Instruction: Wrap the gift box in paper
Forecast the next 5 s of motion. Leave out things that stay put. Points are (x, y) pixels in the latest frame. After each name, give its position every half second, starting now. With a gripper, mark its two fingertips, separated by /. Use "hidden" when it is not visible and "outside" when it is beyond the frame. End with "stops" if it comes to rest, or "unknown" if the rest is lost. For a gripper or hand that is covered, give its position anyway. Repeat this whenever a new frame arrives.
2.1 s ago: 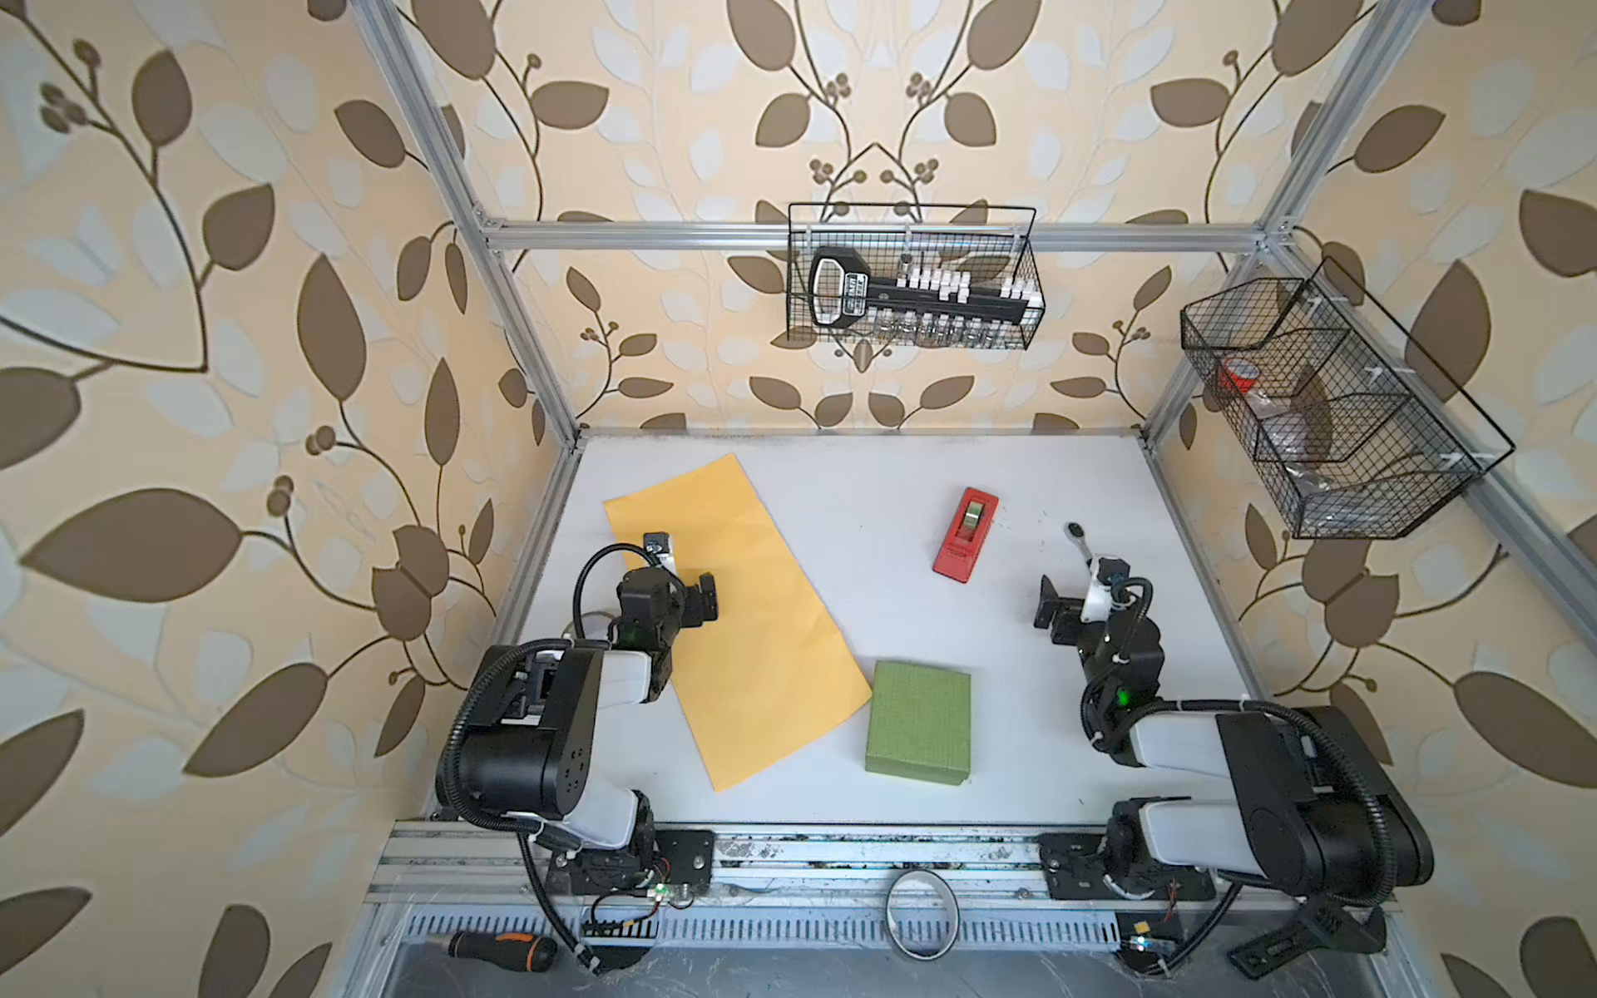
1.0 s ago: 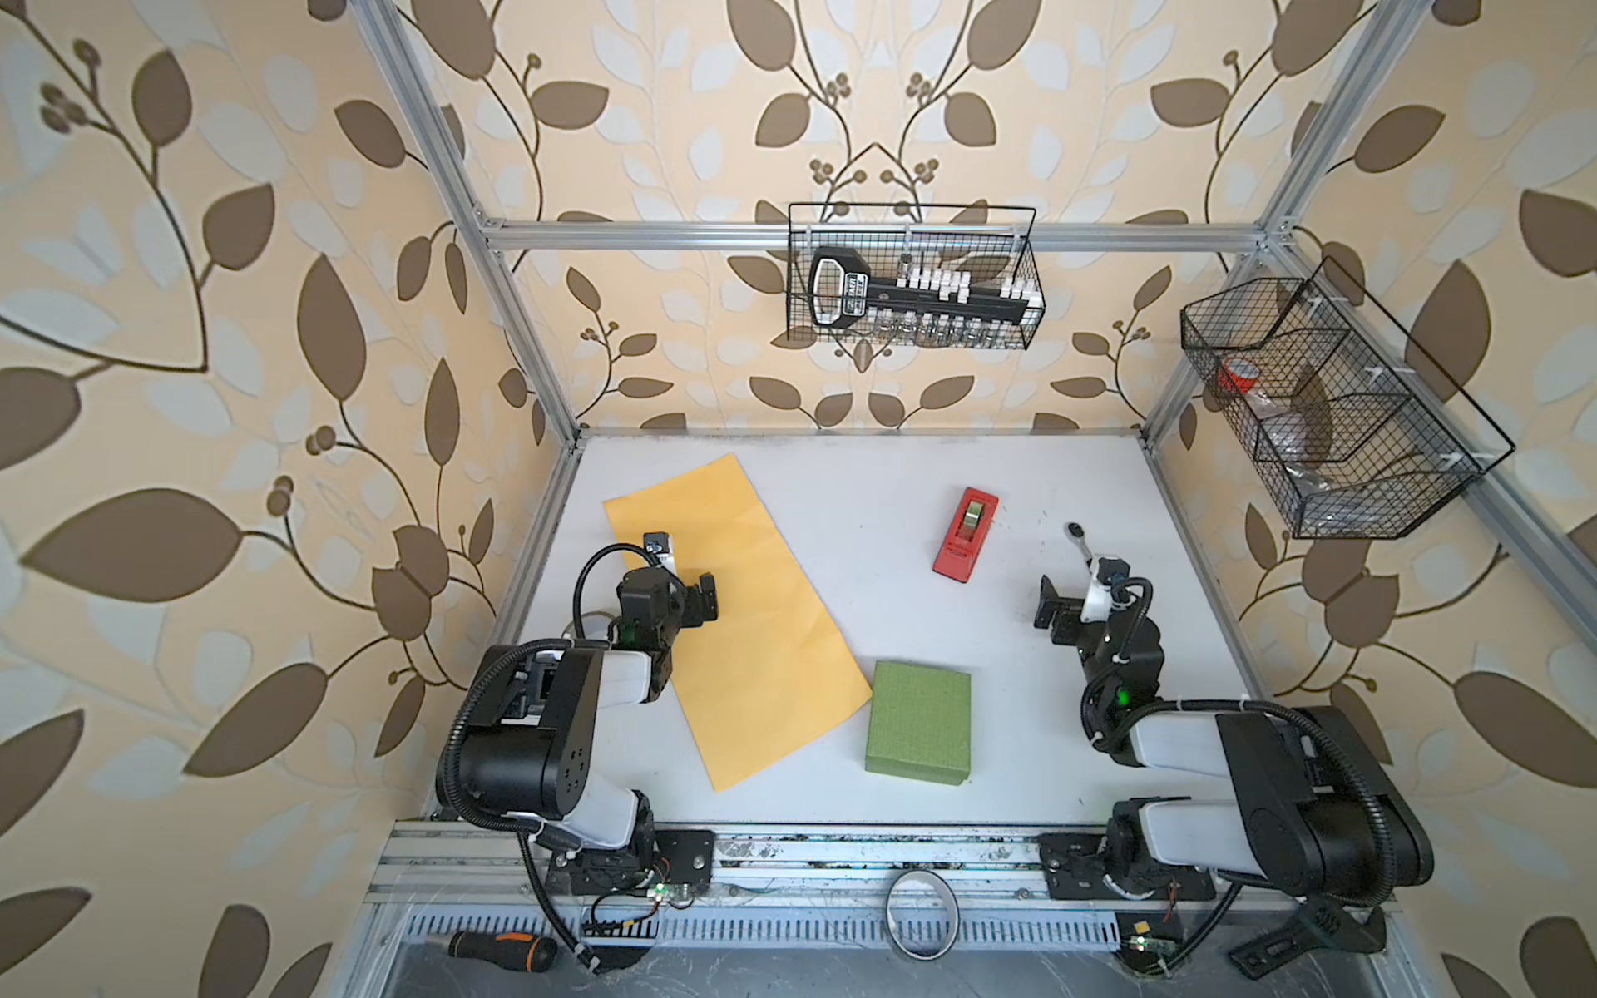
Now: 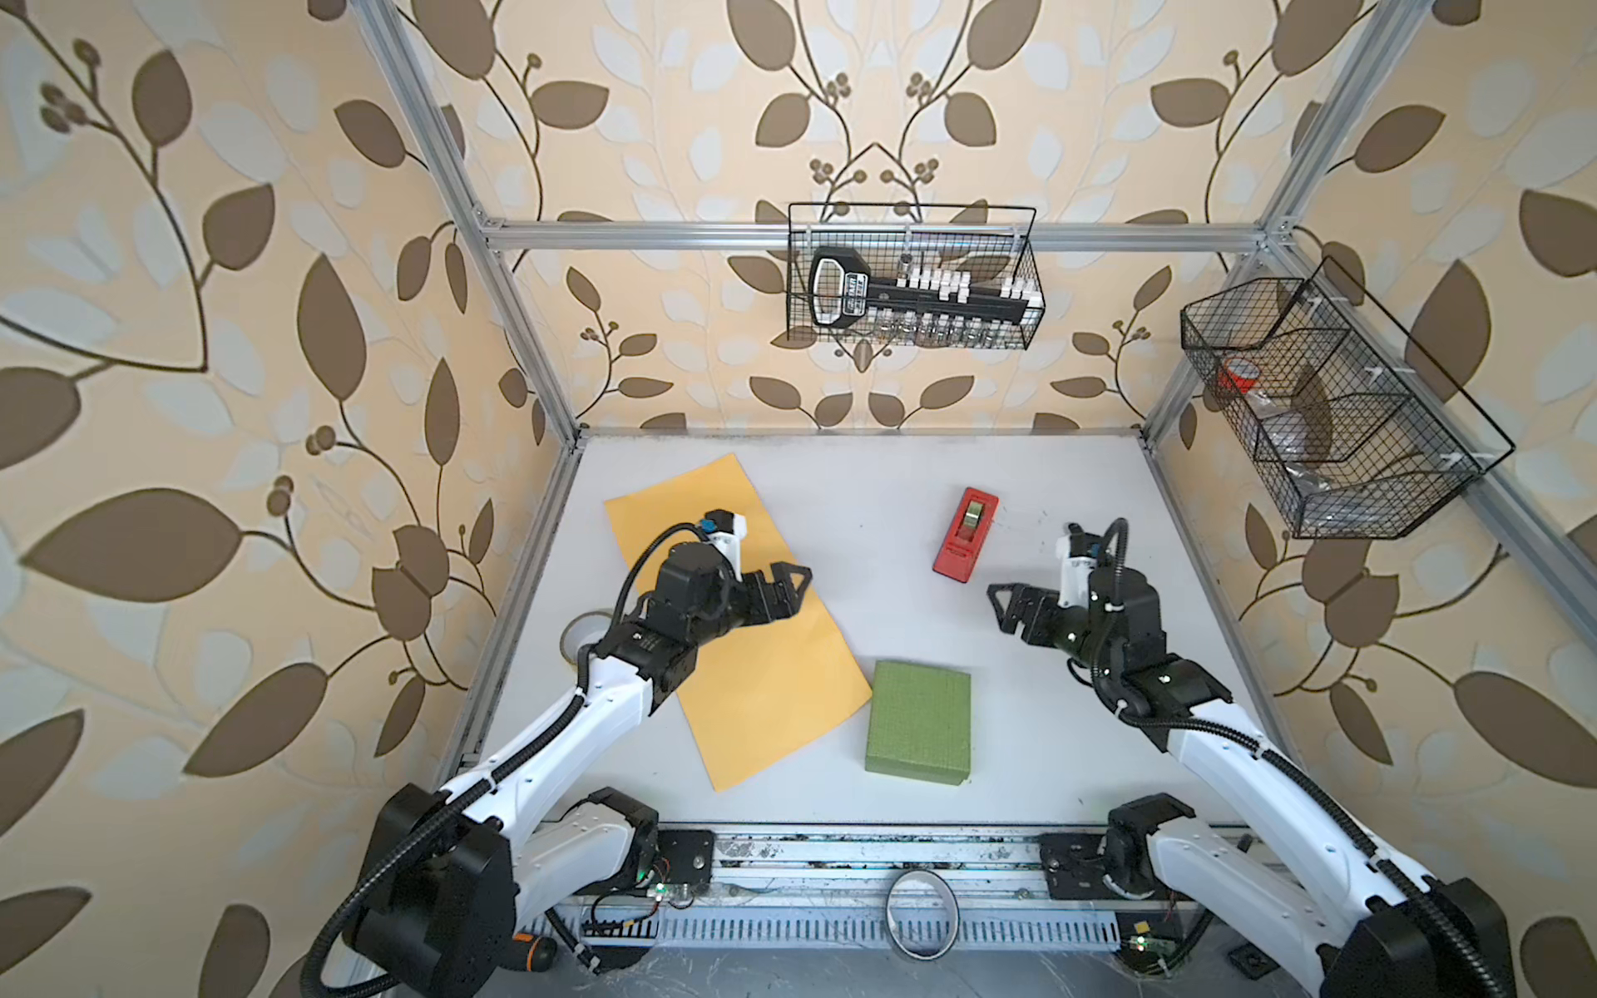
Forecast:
green gift box: (918, 721) (918, 721) (918, 721) (893, 666) (867, 611) (852, 570) (861, 549) (866, 536) stops
yellow-orange wrapping paper: (734, 616) (734, 616) (734, 616) (728, 617) (722, 619) (714, 619) (715, 619) (716, 618) (732, 621) (800, 651) (820, 665)
left gripper: (798, 606)/(811, 571) (866, 701)/(878, 684) (898, 739)/(908, 726) (869, 670)/(886, 654) (840, 601)/(864, 581) (808, 583)/(826, 558) (784, 593)/(795, 568) (762, 610)/(770, 585) (766, 639)/(775, 616) (807, 697)/(820, 679) (800, 675)/(812, 655)
right gripper: (1003, 629)/(988, 591) (961, 706)/(946, 684) (951, 731)/(936, 714) (925, 675)/(909, 656) (899, 619)/(882, 599) (868, 607)/(850, 586) (862, 691)/(843, 667) (843, 745)/(824, 724) (854, 714)/(841, 702) (947, 690)/(939, 680) (943, 675)/(932, 661)

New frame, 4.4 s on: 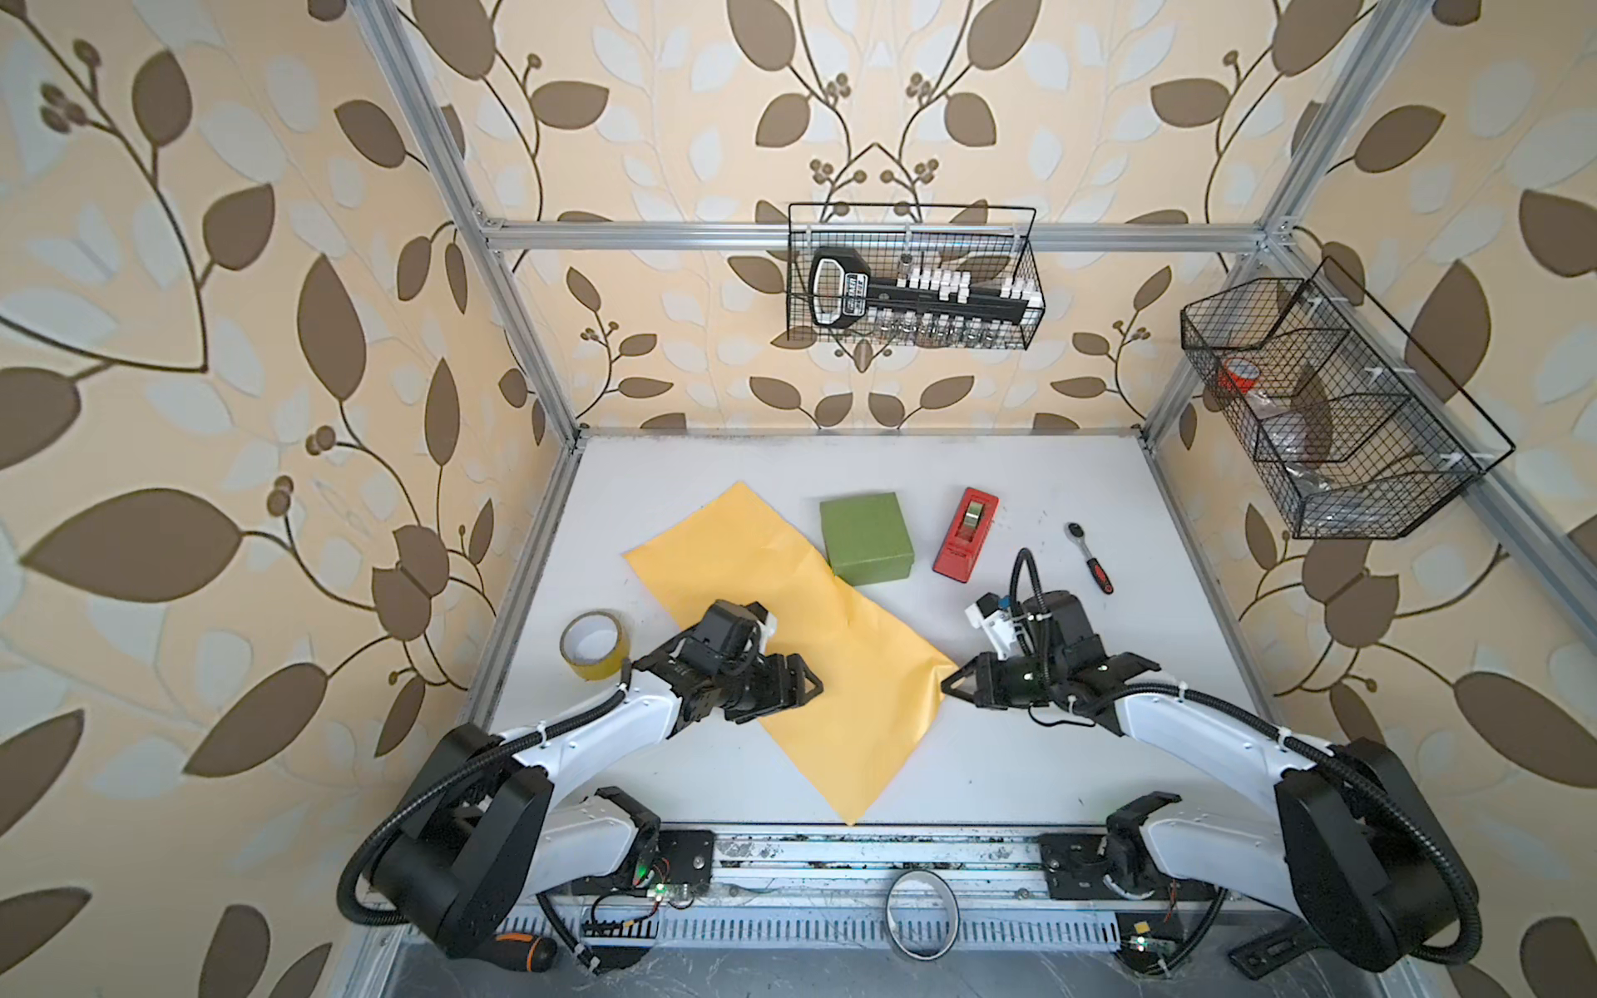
green gift box: (866, 536) (866, 536) (866, 536) (866, 536) (866, 536) (866, 536) (865, 538) (863, 539) (876, 546) (923, 636) (928, 669)
yellow-orange wrapping paper: (796, 649) (816, 662) (835, 676) (848, 681) (903, 679) (913, 681) stops
left gripper: (808, 701)/(821, 684) (801, 679)/(814, 660) (794, 657)/(806, 636) (774, 654)/(786, 634) (831, 654)/(843, 639) (808, 569)/(818, 541) (817, 559)/(833, 535) (826, 549)/(848, 529) (843, 541)/(866, 524) (896, 639)/(911, 621) (903, 686)/(920, 673)
right gripper: (948, 694)/(941, 684) (944, 678)/(933, 665) (940, 662)/(926, 646) (948, 661)/(933, 644) (1003, 674)/(991, 656) (918, 566)/(903, 541) (900, 554)/(882, 533) (881, 541)/(861, 524) (903, 561)/(886, 544) (943, 654)/(926, 634) (946, 667)/(929, 647)

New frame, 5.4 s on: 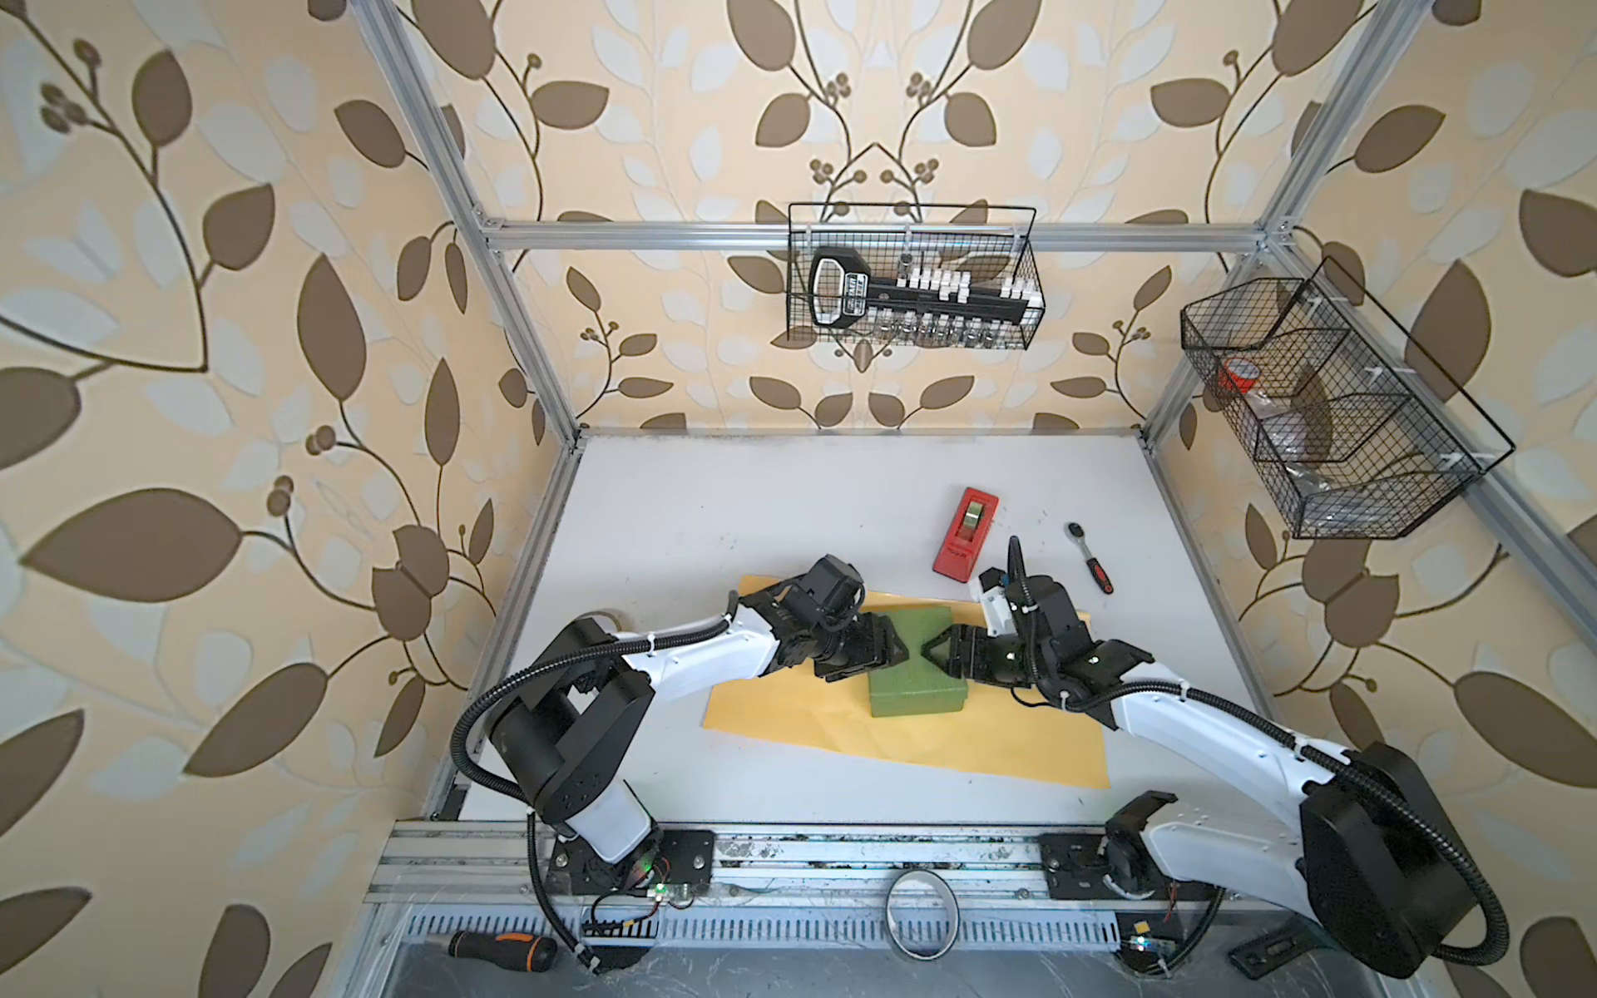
green gift box: (916, 659) (916, 651) (913, 651) (895, 648) (873, 646) stops
yellow-orange wrapping paper: (906, 684) (906, 684) (903, 682) (886, 676) (865, 674) stops
left gripper: (891, 666)/(908, 651) (888, 634)/(906, 614) (828, 632)/(845, 616) (795, 651)/(807, 633) (781, 640)/(794, 618) (795, 637)/(810, 613) (806, 634)/(824, 609) stops
right gripper: (938, 669)/(921, 649) (953, 664)/(936, 644) (987, 656)/(970, 638) (971, 653)/(956, 633) (966, 653)/(951, 634) (994, 677)/(980, 659) (1016, 698)/(1003, 680) (1016, 708)/(1003, 687) (1021, 728)/(1007, 707) (1019, 746)/(1005, 730) (1009, 730)/(997, 718)

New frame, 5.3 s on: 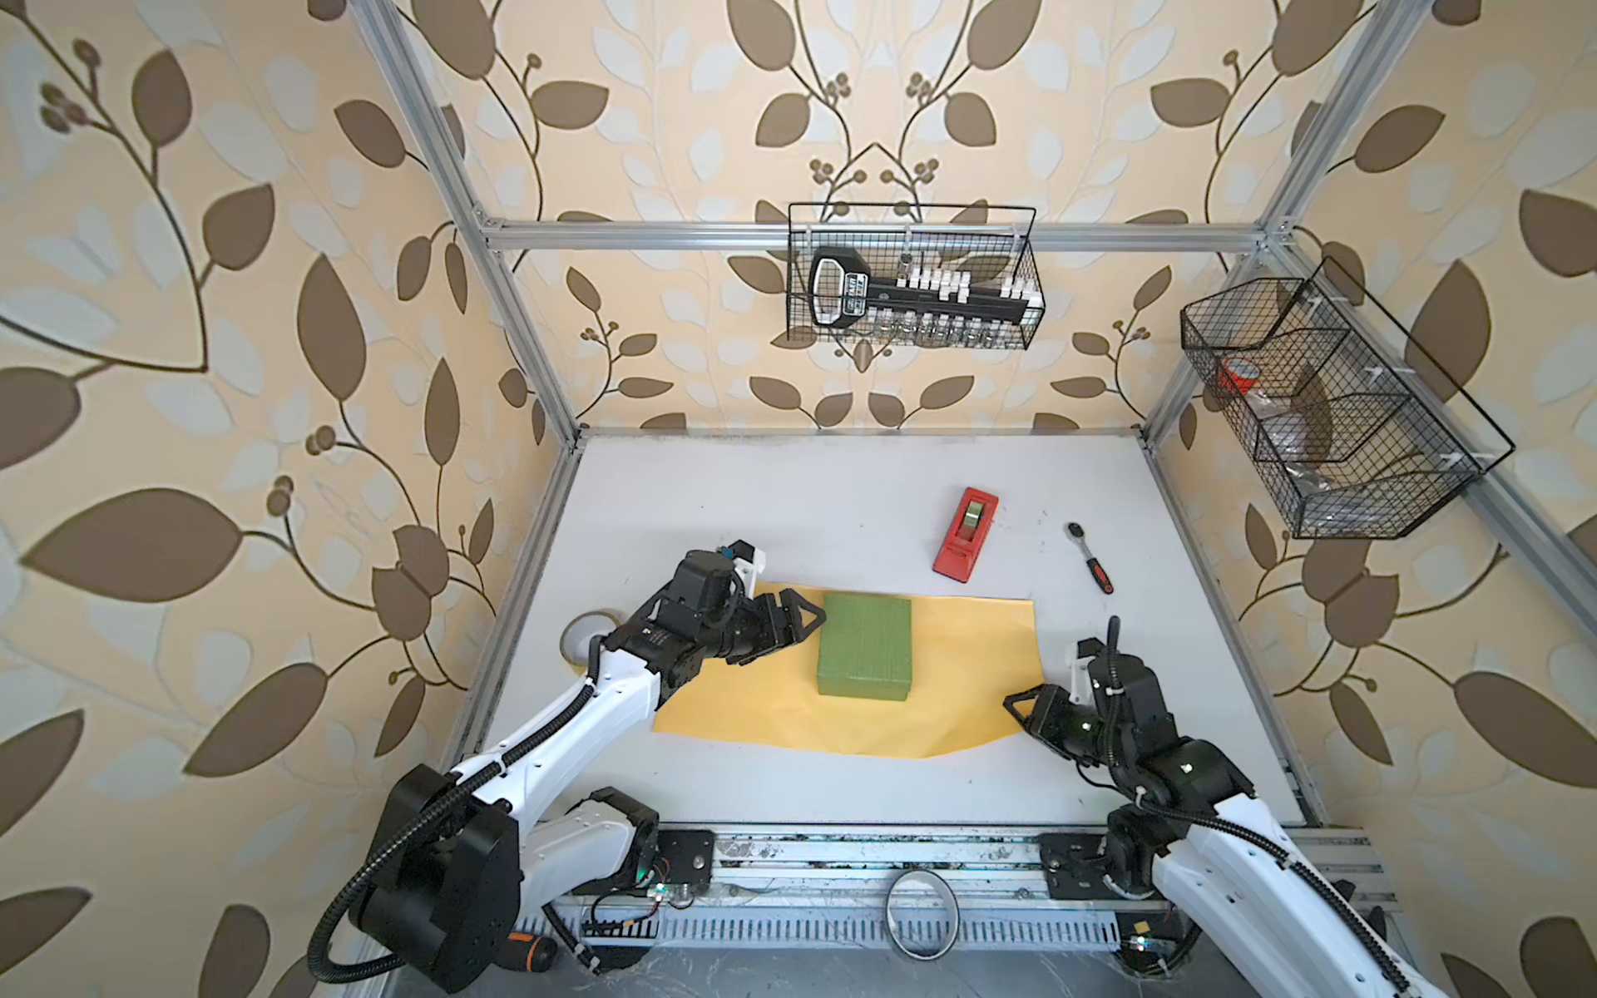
yellow-orange wrapping paper: (853, 671) (842, 670) (831, 668) (820, 665) (812, 664) (808, 664) (808, 664) (800, 659) stops
left gripper: (808, 636)/(826, 611) (845, 628)/(863, 607) (878, 620)/(897, 603) (898, 613)/(915, 600) (909, 610)/(922, 600) (902, 613)/(912, 606) (886, 624)/(893, 616) (847, 619)/(854, 611) (829, 615)/(836, 607) (819, 616)/(826, 608) (810, 618)/(817, 610)
right gripper: (1013, 714)/(1003, 701) (987, 700)/(977, 686) (960, 689)/(950, 673) (932, 689)/(921, 670) (918, 698)/(902, 671) (930, 712)/(904, 672) (966, 694)/(933, 649) (933, 671)/(913, 638) (910, 658)/(894, 632) (897, 653)/(882, 630) (885, 650)/(870, 629)

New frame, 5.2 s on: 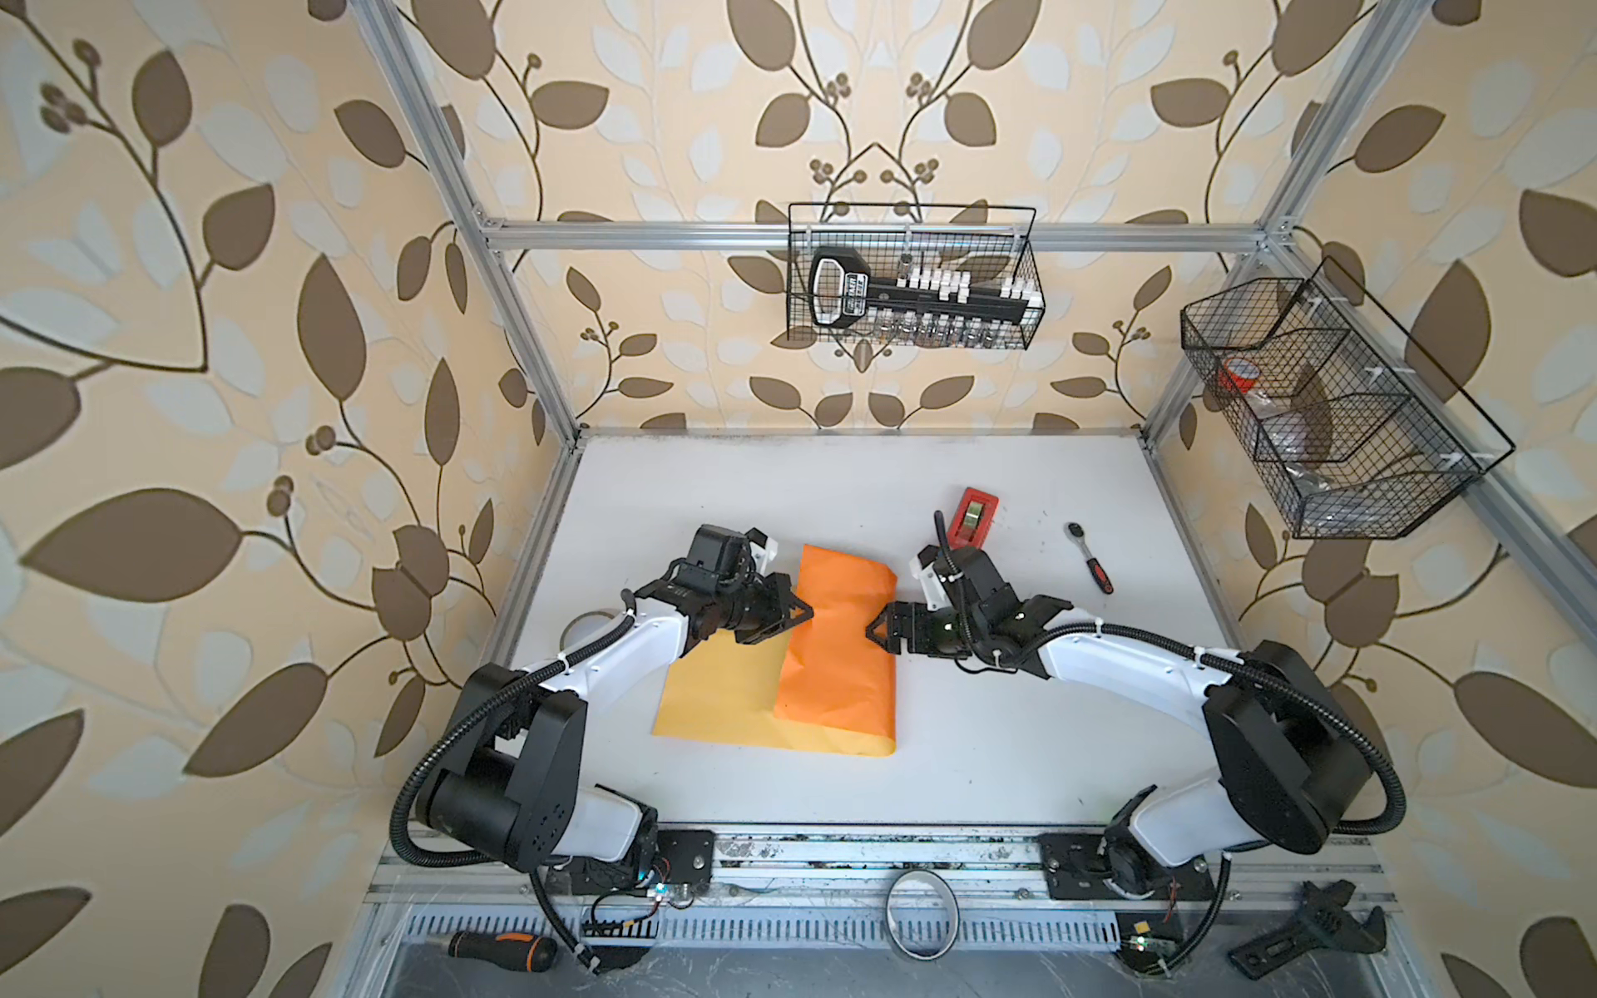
yellow-orange wrapping paper: (789, 656) (786, 656) (783, 659) (783, 659) (807, 667) (821, 671) stops
left gripper: (806, 619)/(814, 611) (803, 619)/(811, 611) (794, 624)/(808, 606) (801, 639)/(816, 624) (825, 646)/(840, 634) (840, 650)/(855, 639) (837, 652)/(852, 640) (836, 654)/(851, 641) (818, 651)/(833, 636) (767, 658)/(781, 639) (716, 692)/(731, 672)

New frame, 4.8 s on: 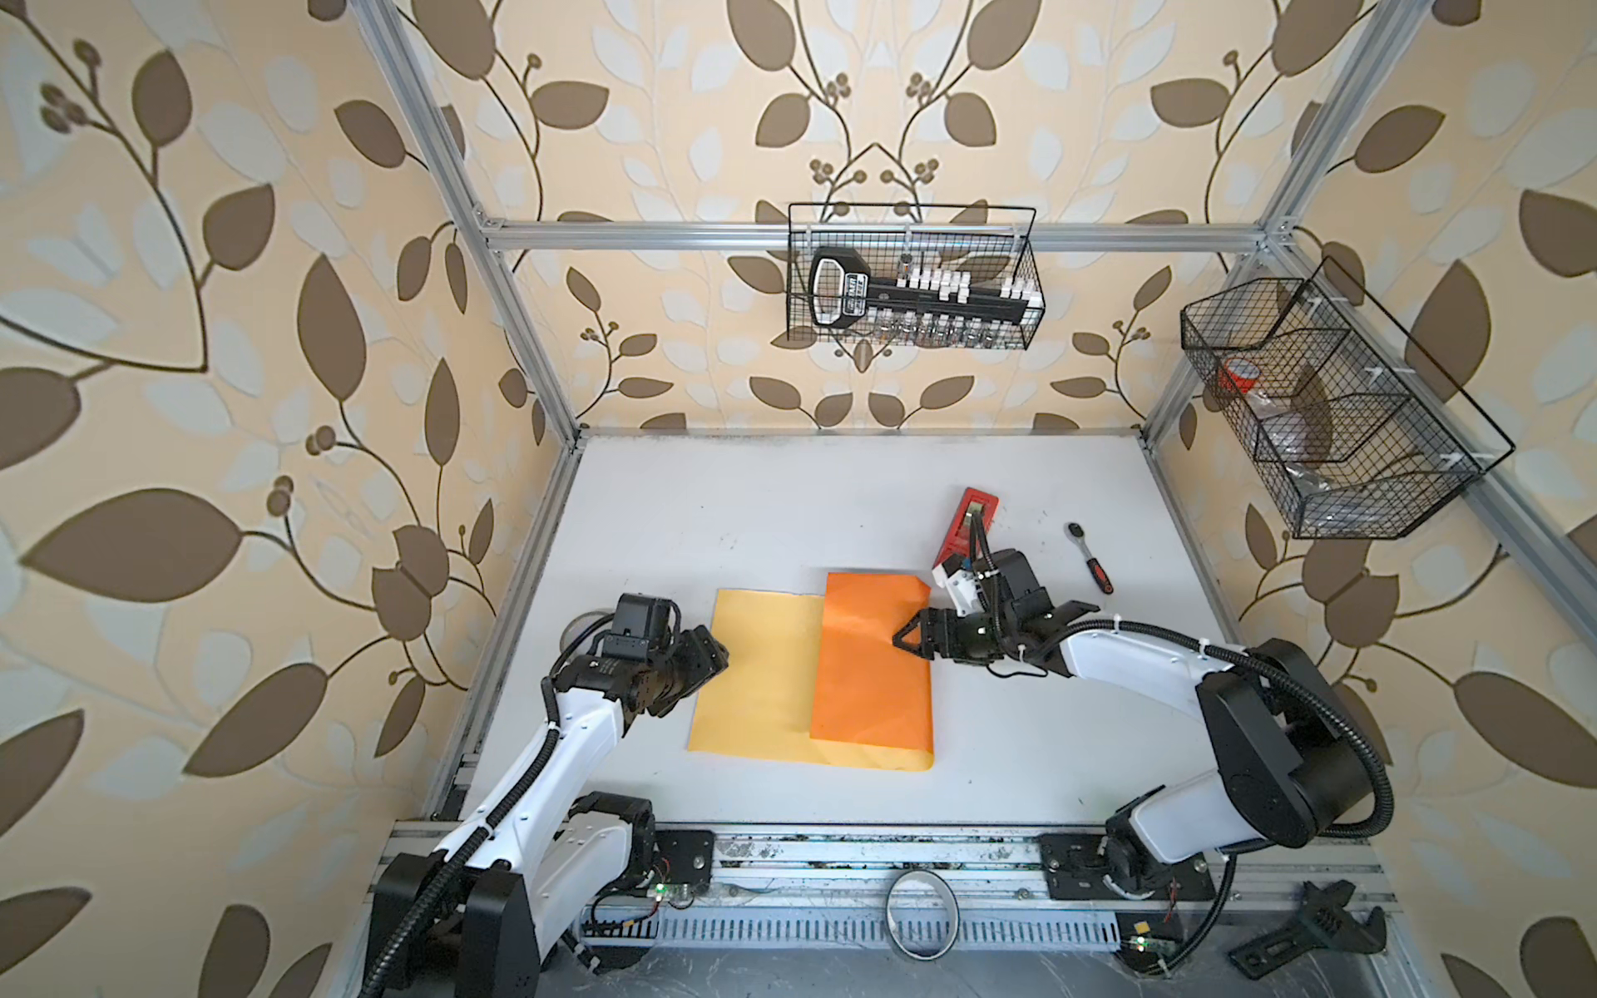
yellow-orange wrapping paper: (821, 671) (821, 671) (826, 669) (824, 669) (823, 669) (824, 669) (833, 668) (852, 666) stops
left gripper: (716, 671)/(729, 651) (716, 724)/(734, 704) (739, 691)/(751, 671) (736, 665)/(748, 646) (730, 648)/(740, 632) (724, 644)/(731, 631) (747, 636)/(751, 620) (802, 636)/(805, 619) (825, 645)/(828, 628) (854, 650)/(856, 632) (876, 654)/(878, 636)

